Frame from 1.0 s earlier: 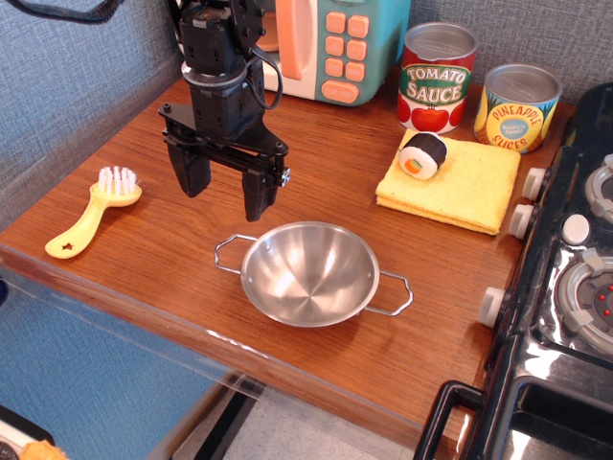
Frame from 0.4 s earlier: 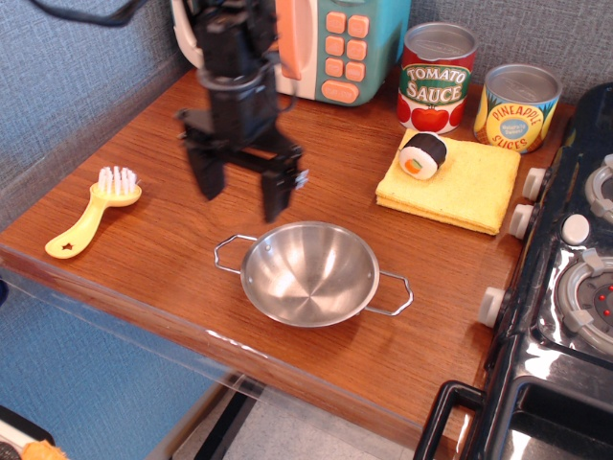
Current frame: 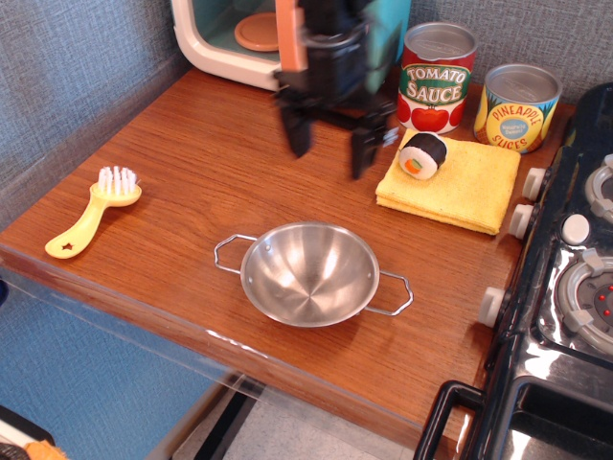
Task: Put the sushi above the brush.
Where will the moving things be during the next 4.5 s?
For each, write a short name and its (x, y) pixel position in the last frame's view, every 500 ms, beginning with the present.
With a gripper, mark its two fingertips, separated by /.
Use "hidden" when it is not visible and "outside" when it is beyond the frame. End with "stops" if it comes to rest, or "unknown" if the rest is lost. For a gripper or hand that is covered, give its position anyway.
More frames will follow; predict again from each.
toy sushi roll: (422, 156) (422, 156) (421, 157) (419, 159) (377, 109) (257, 81) (211, 91) (201, 111) (202, 131) (202, 131)
black robot gripper: (300, 155)/(357, 177) (380, 134)/(440, 157) (397, 148)/(451, 168) (397, 164)/(437, 180) (356, 116)/(395, 130) (236, 90)/(274, 102) (190, 101)/(228, 113) (176, 112)/(219, 127) (166, 94)/(219, 115) (170, 89)/(227, 107)

